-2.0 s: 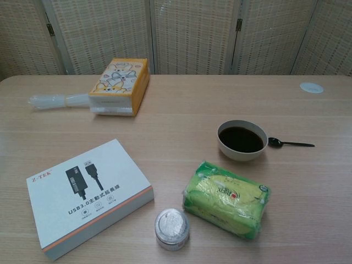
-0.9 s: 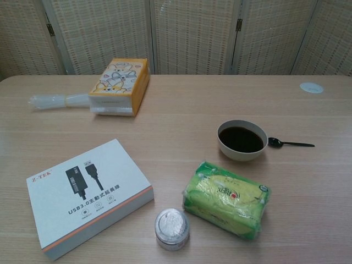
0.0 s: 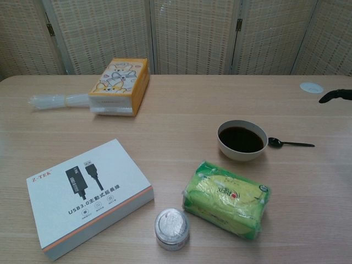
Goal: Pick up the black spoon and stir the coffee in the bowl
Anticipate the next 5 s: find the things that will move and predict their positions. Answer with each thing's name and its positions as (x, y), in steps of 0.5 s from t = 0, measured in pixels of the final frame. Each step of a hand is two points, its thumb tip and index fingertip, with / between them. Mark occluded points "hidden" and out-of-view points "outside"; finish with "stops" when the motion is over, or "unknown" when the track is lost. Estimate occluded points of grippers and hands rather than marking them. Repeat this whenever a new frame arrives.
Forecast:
black plastic spoon: (289, 144) (289, 144) (289, 144) (289, 143) (312, 153) (316, 157) (306, 152) (313, 154) (308, 152) (301, 165) (301, 165)
right robot hand: (351, 114)/(320, 102) (317, 137)/(291, 128) (301, 144)/(278, 137) (295, 151)/(271, 144) (324, 162)/(294, 155) (327, 165)/(298, 156) (336, 173)/(304, 164) (340, 165)/(309, 159) (340, 176)/(308, 166) (351, 170)/(321, 161) (351, 175)/(320, 166)

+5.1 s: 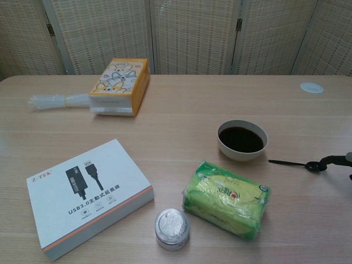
black plastic spoon: (301, 165) (306, 166) (308, 164) stops
right robot hand: (351, 177)/(320, 167) (351, 170)/(323, 162) (348, 163)/(318, 155) (350, 166)/(321, 159) (344, 161)/(313, 133) (336, 162)/(305, 118) (323, 169)/(302, 139) (302, 168)/(292, 152) (299, 171)/(292, 160) (299, 173)/(292, 163) (298, 173)/(291, 165)

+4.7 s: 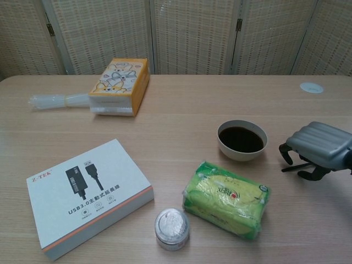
black plastic spoon: (309, 164) (309, 164) (310, 165) (313, 164) (304, 143) (266, 130) (227, 123) (234, 131) (237, 126) (227, 131) (245, 136)
right robot hand: (299, 173)/(291, 163) (298, 172)/(291, 166) (300, 172)/(297, 169) (304, 170)/(302, 166) (296, 146)/(292, 141) (259, 129)/(256, 125) (222, 120)/(220, 116) (226, 127)/(225, 124) (230, 122)/(229, 118) (220, 128)/(218, 124) (239, 132)/(237, 128)

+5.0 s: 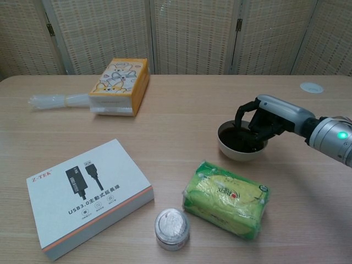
black plastic spoon: (245, 136) (230, 133) (243, 139) (232, 131) (240, 133) (238, 132) (233, 133) (239, 133) (236, 133) (236, 142) (237, 144)
right robot hand: (239, 132)/(237, 128) (224, 129)/(222, 125) (236, 136)/(234, 131) (225, 128)/(223, 124) (234, 129)/(232, 125) (231, 129)/(228, 125) (225, 130)/(223, 126) (232, 130)/(230, 125) (229, 130)/(227, 126) (235, 135)/(228, 123) (281, 115)/(268, 96)

